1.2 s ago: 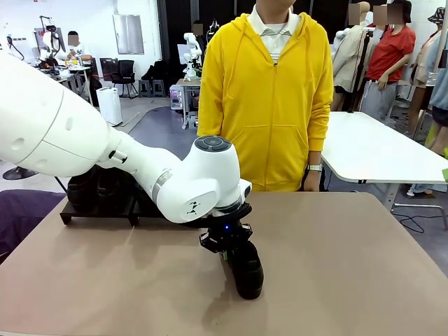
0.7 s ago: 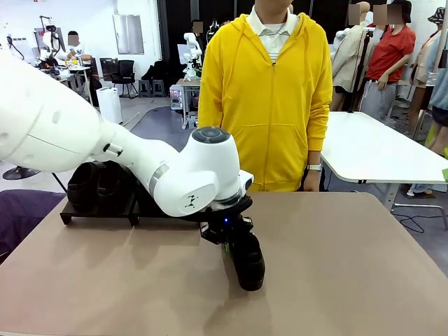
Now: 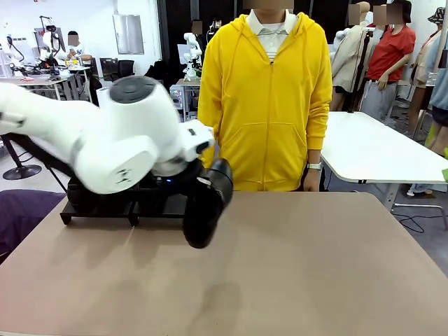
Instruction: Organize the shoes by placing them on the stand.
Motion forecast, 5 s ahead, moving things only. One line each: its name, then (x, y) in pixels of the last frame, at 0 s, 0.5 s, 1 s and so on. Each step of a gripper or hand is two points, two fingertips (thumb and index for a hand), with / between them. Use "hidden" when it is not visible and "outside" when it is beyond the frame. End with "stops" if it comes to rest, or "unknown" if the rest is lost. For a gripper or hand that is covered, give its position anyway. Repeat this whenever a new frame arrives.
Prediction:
black leather shoe: (209, 202) (212, 210) (201, 194) (186, 173) (182, 170) (182, 179) (183, 183) stops
robot's left gripper: (193, 198)/(191, 198) (198, 207)/(197, 207) (190, 198)/(188, 198) (168, 166)/(167, 166) (171, 169)/(169, 169) (172, 177)/(170, 177) (181, 171)/(166, 170) (189, 152)/(160, 149) (186, 158)/(157, 157) (104, 200)/(70, 212) (14, 178)/outside

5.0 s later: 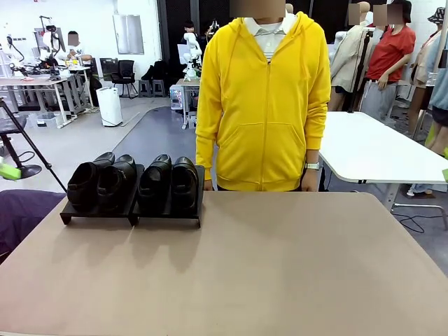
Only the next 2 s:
hand on the left: (213, 196)/(209, 204) (213, 196)/(209, 204) (214, 196)/(210, 204) (214, 196)/(209, 204) (234, 177)/(225, 184)
robot's left gripper: (14, 178)/outside (49, 196)/(13, 223) stops

